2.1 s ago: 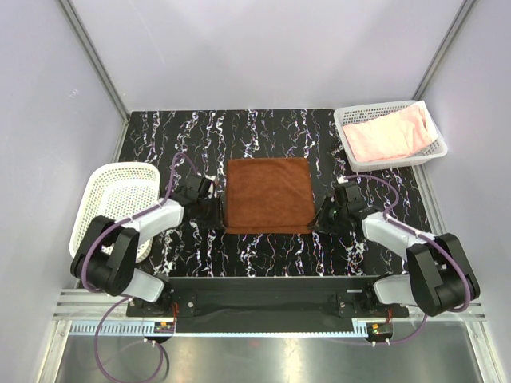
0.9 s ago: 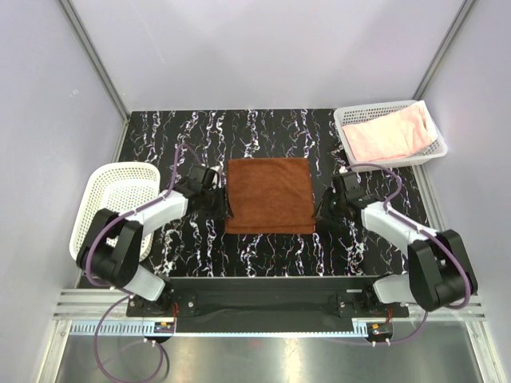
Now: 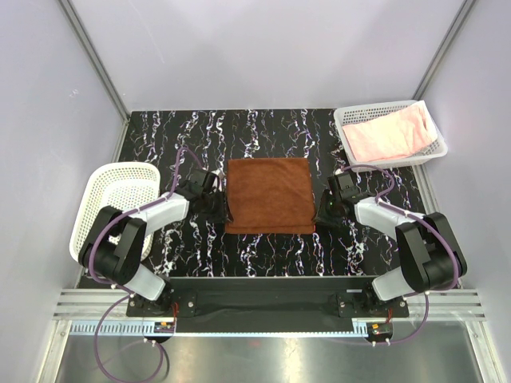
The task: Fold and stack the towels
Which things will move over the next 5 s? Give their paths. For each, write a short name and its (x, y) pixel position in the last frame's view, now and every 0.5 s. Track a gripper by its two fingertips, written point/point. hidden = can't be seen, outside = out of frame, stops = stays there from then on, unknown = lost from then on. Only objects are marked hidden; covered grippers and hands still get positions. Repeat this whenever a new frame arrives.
brown towel: (269, 195) (269, 195) (269, 195) (269, 195) (269, 195) (267, 203) (267, 204) (266, 211) (264, 217) stops
robot's left gripper: (228, 220)/(233, 220) (228, 223)/(232, 222) (230, 223)/(230, 223) (230, 220)/(230, 220) (232, 216)/(232, 216) (227, 232)/(227, 232) (223, 228)/(223, 228) (220, 238)/(220, 238) (217, 243)/(217, 243) (216, 250)/(216, 250) (219, 232)/(219, 232)
robot's right gripper: (313, 220)/(317, 222) (313, 219)/(316, 220) (313, 219)/(313, 219) (315, 220)/(315, 220) (312, 213)/(312, 213) (310, 228)/(310, 228) (312, 223)/(312, 223) (311, 235)/(311, 235) (306, 243)/(306, 243) (309, 249)/(309, 249) (302, 241)/(302, 241)

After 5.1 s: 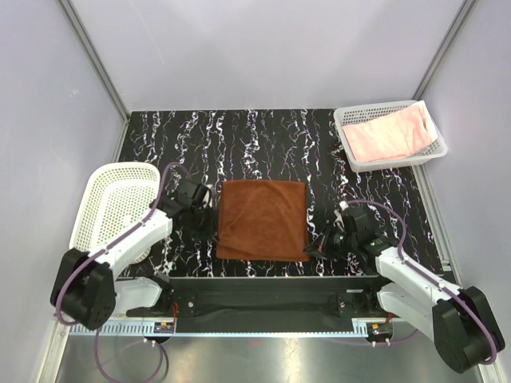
brown towel: (263, 221) (265, 226) (265, 227) (265, 226) (265, 224) (266, 223) (266, 223) (266, 223) (266, 223) (266, 222) (270, 193)
robot's left gripper: (218, 240)/(218, 240) (217, 254)/(217, 254) (212, 225)/(222, 226) (230, 191)/(236, 191) (223, 181)/(230, 181) (227, 179)/(234, 180) (227, 175)/(233, 177) (227, 178)/(233, 180) (230, 181)/(234, 183) (232, 183)/(232, 183) (232, 168)/(232, 168)
robot's right gripper: (304, 252)/(304, 252) (311, 261)/(311, 261) (306, 245)/(313, 249) (300, 194)/(304, 195) (305, 190)/(308, 191) (302, 178)/(310, 178) (302, 180)/(309, 179) (303, 187)/(309, 186) (306, 186)/(309, 186) (307, 186)/(309, 186) (314, 166)/(314, 166)

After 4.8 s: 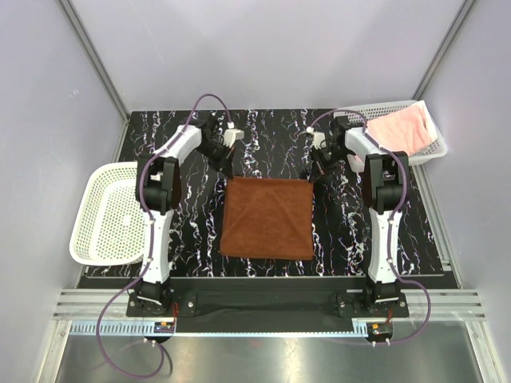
brown towel: (267, 219) (274, 143) (284, 163) (285, 209) (281, 217) (277, 198) (276, 191) (278, 197) (280, 203) (282, 206) (283, 208)
robot's left gripper: (232, 178)/(232, 178) (225, 122)/(225, 122) (226, 147)/(226, 147) (221, 203)/(221, 203) (229, 192)/(229, 192) (230, 163)/(230, 163) (231, 164)/(231, 164) (235, 176)/(235, 176) (235, 193)/(235, 193) (238, 214)/(238, 214) (239, 222)/(241, 224)
robot's right gripper: (310, 182)/(310, 182) (327, 117)/(327, 117) (341, 139)/(341, 139) (338, 196)/(338, 196) (318, 176)/(318, 176) (308, 148)/(308, 148) (313, 152)/(313, 152) (320, 159)/(320, 159) (324, 177)/(324, 177) (324, 190)/(324, 190) (326, 201)/(331, 202)

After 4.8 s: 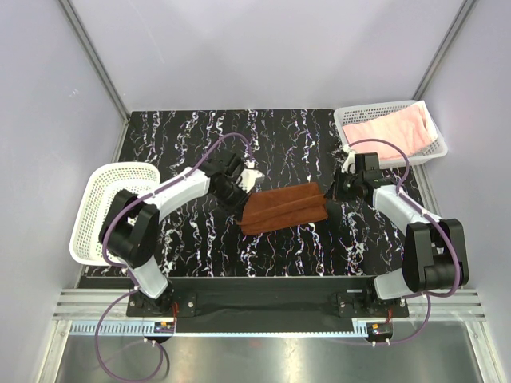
brown towel: (283, 208) (283, 209) (283, 209) (282, 209) (281, 209) (279, 208) (279, 208) (279, 208) (288, 200) (312, 171) (343, 144)
robot's left gripper: (240, 219)/(241, 220) (239, 220)/(243, 223) (239, 233)/(243, 234) (231, 209)/(238, 210) (232, 214)/(238, 214) (228, 211)/(233, 210) (231, 195)/(237, 195) (237, 218)/(242, 217) (231, 178)/(237, 178) (229, 189)/(235, 189) (235, 195)/(241, 196)
robot's right gripper: (326, 197)/(326, 197) (326, 194)/(332, 196) (321, 209)/(325, 211) (320, 204)/(326, 208) (312, 190)/(327, 194) (309, 199)/(321, 202) (308, 201)/(317, 204) (312, 204)/(314, 205) (320, 190)/(320, 190) (337, 147)/(337, 147) (379, 125)/(379, 125)

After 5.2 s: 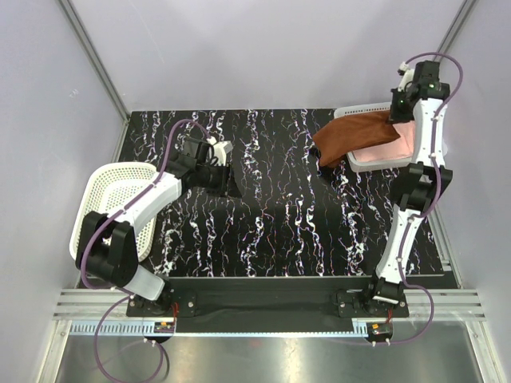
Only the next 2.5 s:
brown towel: (354, 136) (376, 130) (381, 132) stops
robot's left gripper: (235, 196)/(241, 196) (237, 195)/(242, 196) (239, 195)/(244, 195) (239, 187)/(245, 188) (220, 152)/(241, 162) (204, 169)/(226, 180)
robot's right gripper: (388, 123)/(388, 123) (407, 120)/(407, 120) (411, 117)/(416, 117) (403, 112)/(426, 118) (330, 114)/(350, 123) (334, 171)/(354, 178)

